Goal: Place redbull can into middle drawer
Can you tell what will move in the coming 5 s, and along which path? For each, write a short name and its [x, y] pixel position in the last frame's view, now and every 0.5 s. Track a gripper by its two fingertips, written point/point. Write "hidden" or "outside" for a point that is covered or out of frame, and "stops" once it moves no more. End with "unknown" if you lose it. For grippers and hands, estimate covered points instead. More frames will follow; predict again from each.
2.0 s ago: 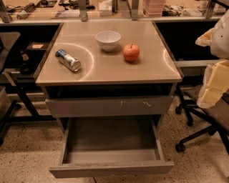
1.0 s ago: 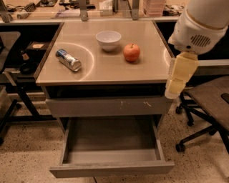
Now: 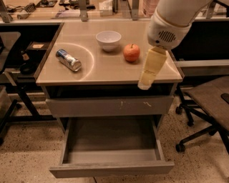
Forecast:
robot gripper with yellow fingers: [143, 88]/[150, 40] [130, 82]/[138, 38] [116, 77]/[126, 37] [105, 74]/[116, 36] [97, 75]/[109, 38] [88, 75]/[101, 39] [80, 76]/[94, 41] [74, 73]/[88, 40] [71, 70]/[84, 39] [65, 70]/[82, 42] [62, 67]/[86, 46]

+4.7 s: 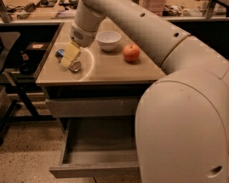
robot gripper with yellow fingers: [63, 69]/[83, 44] [61, 66]/[87, 47] [58, 65]/[87, 48] [54, 66]/[84, 49] [50, 66]/[82, 50] [50, 66]/[81, 51] [52, 66]/[82, 53] [54, 66]/[82, 55] [59, 66]/[76, 57] [62, 65]/[71, 58] [62, 64]/[71, 58]

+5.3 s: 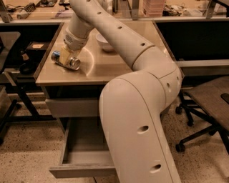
blue and silver Red Bull can: [65, 60] [68, 60] [70, 63] [72, 68] [74, 69] [78, 73] [82, 82] [84, 93] [90, 103] [97, 114] [99, 120]
robot gripper with yellow fingers: [62, 64]/[70, 58] [64, 64]/[72, 57] [67, 67]/[75, 60] [68, 73]/[76, 66] [70, 74]/[78, 66] [73, 77]/[82, 70] [77, 88]/[87, 79] [78, 98]/[89, 90] [84, 108]/[96, 100] [91, 119]/[102, 111] [93, 124]/[105, 117]

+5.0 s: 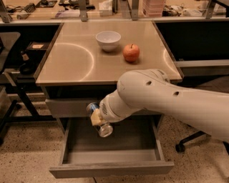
blue and silver Red Bull can: [99, 120] [105, 128] [111, 135] [111, 137] [112, 142] [113, 142] [113, 142] [111, 141] [110, 141] [108, 141] [107, 142]
robot gripper with yellow fingers: [93, 124]/[105, 117] [99, 131]/[111, 125] [105, 138]/[116, 133] [105, 140]/[116, 135] [107, 144]/[118, 140] [108, 144]/[119, 141] [108, 144]/[119, 141] [106, 143]/[117, 140] [105, 142]/[115, 140] [103, 141]/[113, 140] [102, 142]/[112, 141]

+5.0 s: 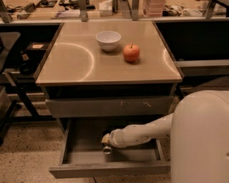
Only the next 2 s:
blue and silver Red Bull can: [107, 142] [108, 145] [107, 146] stops
robot gripper with yellow fingers: [102, 142]/[112, 141] [103, 145]/[112, 144] [102, 146]/[112, 146] stops

